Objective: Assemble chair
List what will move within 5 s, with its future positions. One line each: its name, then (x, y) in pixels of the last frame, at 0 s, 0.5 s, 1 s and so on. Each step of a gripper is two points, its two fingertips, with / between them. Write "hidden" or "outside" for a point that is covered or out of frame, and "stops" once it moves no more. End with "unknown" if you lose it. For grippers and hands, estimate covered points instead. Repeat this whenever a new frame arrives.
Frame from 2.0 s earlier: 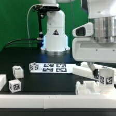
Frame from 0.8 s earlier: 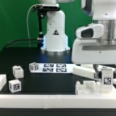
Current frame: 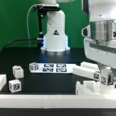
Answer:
gripper: (106, 77)/(112, 80) (96, 76)/outside (97, 77)/outside (103, 77)/outside (104, 76)/(114, 78) (105, 77)/(110, 81) (99, 77)/outside (95, 79)/outside (98, 81)/(114, 81) (102, 80)/(110, 82) (107, 79)/(111, 83)

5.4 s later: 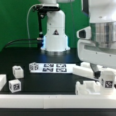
gripper: (100, 78)/outside (97, 79)/outside (101, 80)/(115, 80) (104, 79)/(112, 82) (106, 79)/(111, 82) (108, 79)/(110, 83) (103, 77)/outside (95, 79)/outside (102, 79)/(112, 81) (102, 79)/(109, 82) (103, 78)/(107, 82)

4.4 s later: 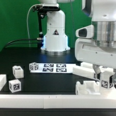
white chair leg: (107, 84) (106, 84) (105, 84) stops
white chair seat: (94, 89) (94, 89) (93, 88) stops
gripper: (102, 79)/(110, 82) (103, 78)/(107, 82) (104, 78)/(104, 82) (103, 77)/(102, 83) (95, 65)/(96, 71) (96, 66)/(97, 72) (73, 62)/(80, 66) (68, 66)/(82, 69) (48, 69)/(67, 70) (40, 71)/(60, 70) (24, 71)/(44, 69)

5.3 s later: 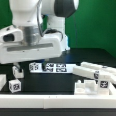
white chair leg: (18, 72) (18, 72) (18, 72) (18, 72) (18, 72) hidden hidden (29, 60) (38, 61) (53, 62) (80, 65)
gripper: (22, 71)/(41, 69) (17, 68)/(36, 66) (12, 65)/(30, 64) (10, 67)/(27, 66) (7, 69)/(25, 68) (10, 73)/(24, 73) (15, 70)/(22, 70) (25, 58)/(34, 58) (38, 55)/(48, 55) (49, 54)/(58, 54) (76, 54)/(86, 54)

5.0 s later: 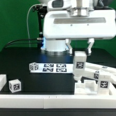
white chair leg: (104, 84) (104, 84) (104, 84) (104, 84) (104, 84) (104, 84) (102, 83) stops
white chair leg: (80, 65) (77, 69) (81, 77) (83, 77) (85, 74) (83, 76) (81, 79) (79, 80) stops
white chair seat: (92, 88) (92, 88) (92, 88) (92, 88) (92, 88) (92, 88) (90, 88) stops
gripper: (76, 54)/(86, 54) (73, 59)/(83, 59) (77, 66)/(87, 66) (79, 66)/(89, 67) (82, 63)/(91, 63) (80, 65)/(89, 65) (77, 69)/(87, 69) (73, 69)/(89, 70) (63, 69)/(86, 69) (68, 74)/(91, 72) (74, 74)/(85, 74)

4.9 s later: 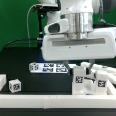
white chair leg: (102, 83) (106, 84) (107, 84) stops
white chair leg: (79, 80) (82, 81) (84, 81) (84, 81) (86, 80) (86, 81) (85, 82) (85, 82) (85, 83) stops
white chair seat: (90, 88) (93, 89) (94, 89) stops
gripper: (73, 75)/(86, 74) (78, 74)/(87, 75) (81, 74)/(86, 77) (76, 73)/(95, 76) (77, 75)/(100, 75) (83, 75)/(95, 75) (84, 73)/(92, 75) (87, 75)/(91, 78) (82, 74)/(97, 78) (74, 77)/(96, 78) (79, 78)/(88, 79)

